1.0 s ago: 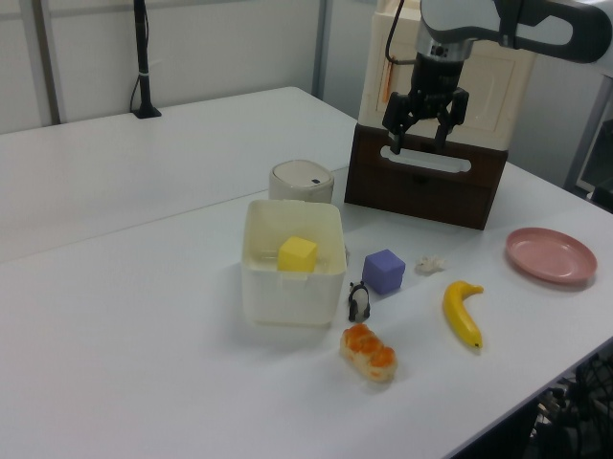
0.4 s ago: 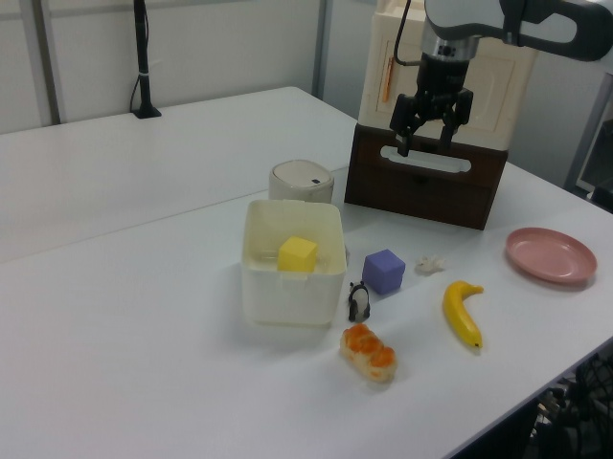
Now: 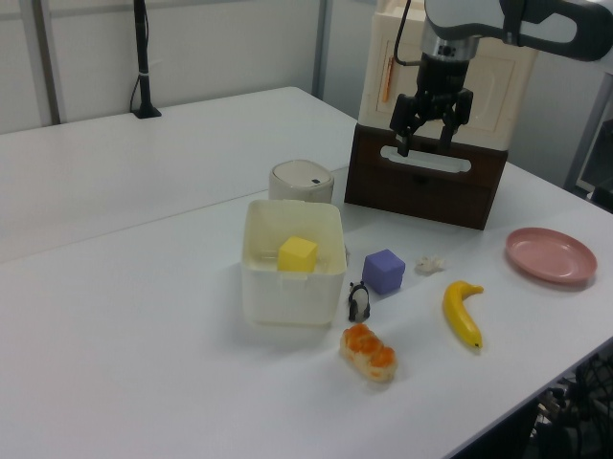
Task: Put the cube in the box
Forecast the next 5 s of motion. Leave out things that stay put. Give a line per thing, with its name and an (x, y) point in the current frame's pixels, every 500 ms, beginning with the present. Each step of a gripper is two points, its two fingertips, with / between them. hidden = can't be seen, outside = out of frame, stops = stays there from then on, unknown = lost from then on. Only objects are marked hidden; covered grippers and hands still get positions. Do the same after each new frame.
purple cube: (383, 272) (383, 272) (383, 272) (383, 272) (383, 272) (383, 272) (383, 272) (384, 271) (383, 250) (381, 196) (341, 191)
gripper: (442, 148)/(404, 155) (443, 145)/(405, 153) (433, 165)/(397, 175) (423, 193)/(389, 204) (418, 213)/(385, 226) (407, 229)/(375, 242) (401, 245)/(370, 258) (403, 260)/(374, 274) (395, 259)/(377, 268) (395, 189)/(376, 197) (355, 185)/(336, 193)

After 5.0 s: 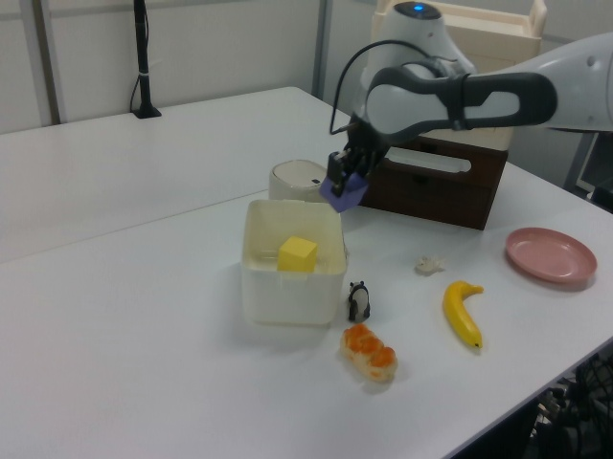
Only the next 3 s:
purple cube: (343, 190) (311, 205) hidden hidden hidden hidden hidden
gripper: (357, 184)/(338, 192) (323, 200)/(304, 209) (325, 195)/(292, 210) (348, 192)/(314, 206) (418, 141)/(378, 146) (434, 134)/(392, 136) (434, 134)/(392, 136)

